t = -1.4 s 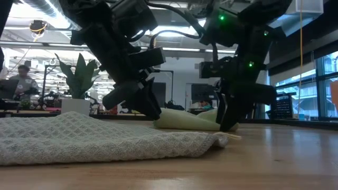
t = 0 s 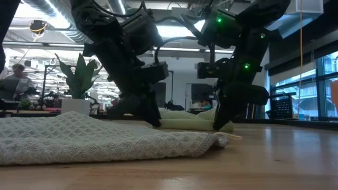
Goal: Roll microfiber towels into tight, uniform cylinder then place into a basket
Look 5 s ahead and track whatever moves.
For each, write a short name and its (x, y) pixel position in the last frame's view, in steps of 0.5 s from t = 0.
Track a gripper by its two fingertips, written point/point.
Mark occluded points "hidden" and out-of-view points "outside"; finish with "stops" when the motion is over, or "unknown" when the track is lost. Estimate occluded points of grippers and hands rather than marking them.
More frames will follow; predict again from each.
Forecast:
light green microfiber towel: (193, 120) (192, 118) (191, 116) (191, 114) (192, 112) (195, 113) (197, 114) (195, 114) (192, 110) (189, 109) (195, 114)
robot's left gripper: (160, 124)/(158, 126) (149, 129)/(149, 129) (135, 112)/(135, 112) (144, 99)/(144, 99) (143, 96)/(143, 96) (150, 102)/(150, 102) (148, 101)/(148, 101) (147, 106)/(147, 106) (133, 89)/(133, 89) (128, 88)/(128, 88) (142, 99)/(142, 99)
robot's right gripper: (216, 129)/(216, 129) (217, 129)/(217, 129) (218, 112)/(218, 112) (226, 102)/(226, 102) (222, 99)/(223, 99) (222, 106)/(222, 107) (227, 101)/(227, 102) (220, 107)/(221, 108) (227, 90)/(227, 91) (218, 98)/(219, 98) (221, 107)/(221, 107)

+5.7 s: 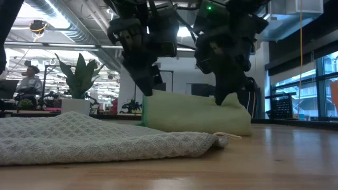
light green microfiber towel: (196, 114) (197, 113) (198, 112) (196, 111) (192, 110) (197, 114) (204, 119) (204, 122) (204, 123) (204, 121) (205, 118)
robot's left gripper: (145, 96)/(145, 96) (160, 101)/(160, 101) (144, 94)/(144, 94) (122, 86)/(122, 86) (141, 82)/(141, 82) (152, 86)/(152, 86) (161, 104)/(161, 104) (162, 114)/(162, 114) (162, 116)/(161, 115) (144, 111)/(144, 111) (152, 82)/(152, 80)
robot's right gripper: (223, 108)/(223, 108) (227, 113)/(227, 113) (229, 100)/(229, 100) (224, 88)/(224, 89) (226, 99)/(226, 100) (228, 106)/(229, 106) (232, 119)/(232, 119) (231, 127)/(233, 128) (227, 124)/(236, 128) (219, 109)/(231, 116) (225, 104)/(236, 110)

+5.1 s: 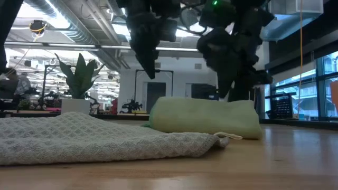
light green microfiber towel: (205, 118) (205, 118) (205, 118) (205, 118) (206, 118) (202, 117) (199, 116) stops
robot's left gripper: (152, 77)/(152, 75) (152, 72)/(151, 69) (152, 73)/(150, 69) (151, 73)/(150, 70) (156, 66)/(153, 62) (148, 92)/(141, 91) (145, 101)/(137, 101) (148, 102)/(141, 103) (149, 111)/(143, 113) (159, 114)/(154, 117) (152, 121)/(151, 122)
robot's right gripper: (222, 97)/(234, 104) (227, 57)/(231, 70) (239, 105)/(233, 107) (234, 132)/(230, 127) (234, 137)/(233, 133) (230, 137)/(230, 137) (216, 122)/(216, 123) (207, 102)/(208, 103) (207, 102)/(207, 103) (204, 101)/(204, 102) (205, 100)/(205, 101)

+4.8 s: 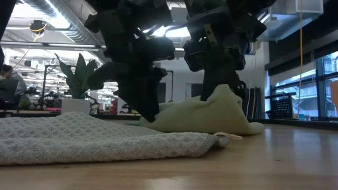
light green microfiber towel: (202, 115) (195, 114) (187, 111) (190, 110) (196, 106) (211, 109) (225, 105) (233, 105) stops
robot's left gripper: (156, 119)/(152, 121) (141, 118)/(141, 118) (139, 97)/(139, 97) (146, 95)/(146, 95) (144, 89)/(144, 89) (165, 86)/(165, 86) (141, 84)/(141, 84) (155, 90)/(155, 90) (164, 97)/(164, 97) (168, 99)/(168, 99) (151, 77)/(151, 77)
robot's right gripper: (204, 101)/(204, 101) (204, 100)/(204, 100) (207, 97)/(207, 98) (212, 94)/(212, 94) (215, 79)/(215, 80) (236, 96)/(236, 96) (236, 75)/(236, 76) (250, 78)/(250, 79) (250, 77)/(250, 78) (250, 77)/(250, 78) (253, 80)/(253, 81)

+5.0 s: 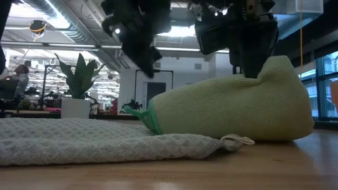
light green microfiber towel: (234, 106) (232, 107) (231, 110) (230, 112) (228, 115) (216, 116) (208, 118) (193, 118) (190, 117) (187, 117) (185, 117)
robot's left gripper: (151, 77)/(151, 77) (163, 62)/(163, 62) (178, 101)/(178, 101) (175, 131)/(175, 131) (175, 131)/(175, 131) (175, 132)/(175, 132) (173, 133)/(173, 133) (161, 122)/(161, 122) (130, 104)/(130, 104) (136, 63)/(136, 63) (148, 82)/(146, 80)
robot's right gripper: (253, 80)/(253, 81) (249, 82)/(249, 82) (249, 80)/(249, 81) (242, 84)/(242, 84) (242, 99)/(242, 99) (223, 105)/(223, 105) (214, 115)/(215, 115) (206, 115)/(206, 115) (203, 116)/(203, 116) (198, 113)/(198, 113) (196, 112)/(197, 112)

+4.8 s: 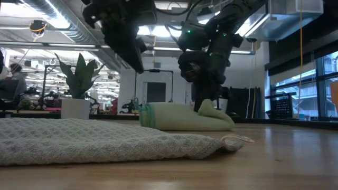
light green microfiber towel: (185, 117) (185, 117) (187, 118) (188, 118) (189, 118) (189, 115) (196, 110) (204, 106) (209, 107) (218, 109) (230, 111)
robot's left gripper: (141, 72)/(141, 71) (150, 101)/(150, 99) (154, 107)/(154, 106) (154, 116)/(153, 114) (151, 119)/(151, 119) (147, 100)/(147, 100) (153, 94)/(153, 94) (161, 89)/(161, 89) (160, 83)/(160, 83) (172, 89)/(172, 89) (179, 90)/(179, 90)
robot's right gripper: (197, 112)/(197, 112) (197, 112)/(197, 112) (198, 112)/(199, 112) (199, 112)/(199, 113) (199, 112)/(199, 112) (202, 103)/(203, 103) (206, 100)/(206, 100) (215, 86)/(215, 87) (222, 81)/(222, 82) (230, 96)/(230, 96) (244, 90)/(244, 91)

